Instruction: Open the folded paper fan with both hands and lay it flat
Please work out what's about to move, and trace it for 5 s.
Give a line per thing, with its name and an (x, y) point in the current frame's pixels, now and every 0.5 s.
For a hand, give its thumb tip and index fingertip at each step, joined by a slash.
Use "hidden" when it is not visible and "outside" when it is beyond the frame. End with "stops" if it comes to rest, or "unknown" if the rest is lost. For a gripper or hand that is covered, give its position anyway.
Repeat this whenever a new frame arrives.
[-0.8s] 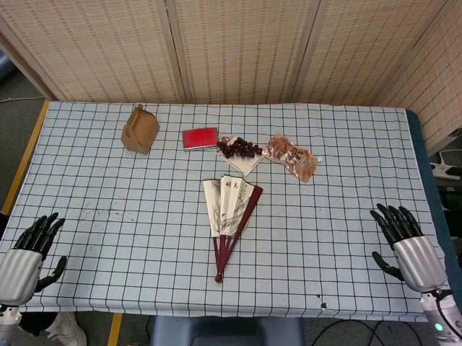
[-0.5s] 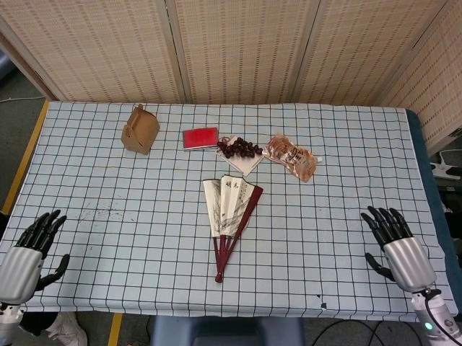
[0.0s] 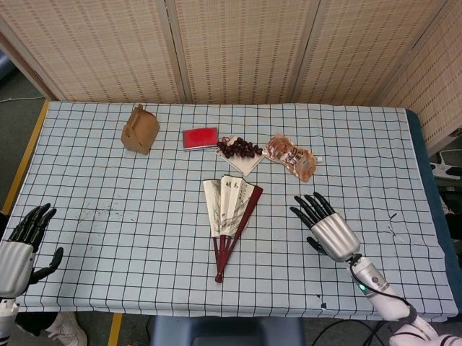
paper folding fan with dark red ribs: (229, 215) (229, 215) (229, 215) (229, 215) (229, 216) (217, 214) (206, 207) (203, 196) (191, 195) (183, 193) (177, 195)
left robot hand: (61, 249)/(56, 209) (60, 247)/(55, 208) (59, 247)/(54, 208) (59, 247)/(54, 208) (59, 246)/(56, 212) (69, 244)/(74, 227) (108, 245)/(111, 223) (137, 248)/(139, 221) (136, 219)/(131, 192) (145, 225)/(146, 191) (154, 222)/(155, 194)
right robot hand: (308, 239)/(291, 208) (279, 232)/(266, 210) (254, 226)/(244, 211) (245, 225)/(237, 211) (242, 224)/(237, 213) (233, 219)/(230, 210) (222, 206)/(221, 198) (222, 191)/(223, 185) (212, 190)/(212, 183) (204, 190)/(204, 182) (199, 191)/(199, 184)

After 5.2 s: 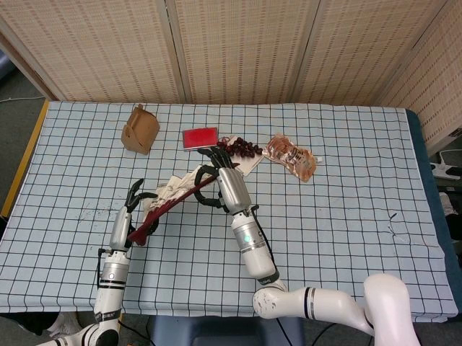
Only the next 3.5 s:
paper folding fan with dark red ribs: (175, 195) (177, 190) (193, 185) (198, 171) (203, 171) (211, 182) (221, 195) (241, 205)
left robot hand: (157, 219)/(157, 195) (148, 210)/(147, 200) (142, 210)/(140, 199) (132, 209)/(134, 200) (126, 212)/(129, 201) (127, 218)/(128, 199) (132, 230)/(130, 199) (121, 235)/(119, 201)
right robot hand: (196, 192)/(196, 185) (204, 183)/(206, 178) (222, 179)/(224, 173) (238, 180)/(238, 172) (254, 183)/(253, 174) (268, 191)/(267, 183) (277, 207)/(276, 199) (299, 229)/(290, 200)

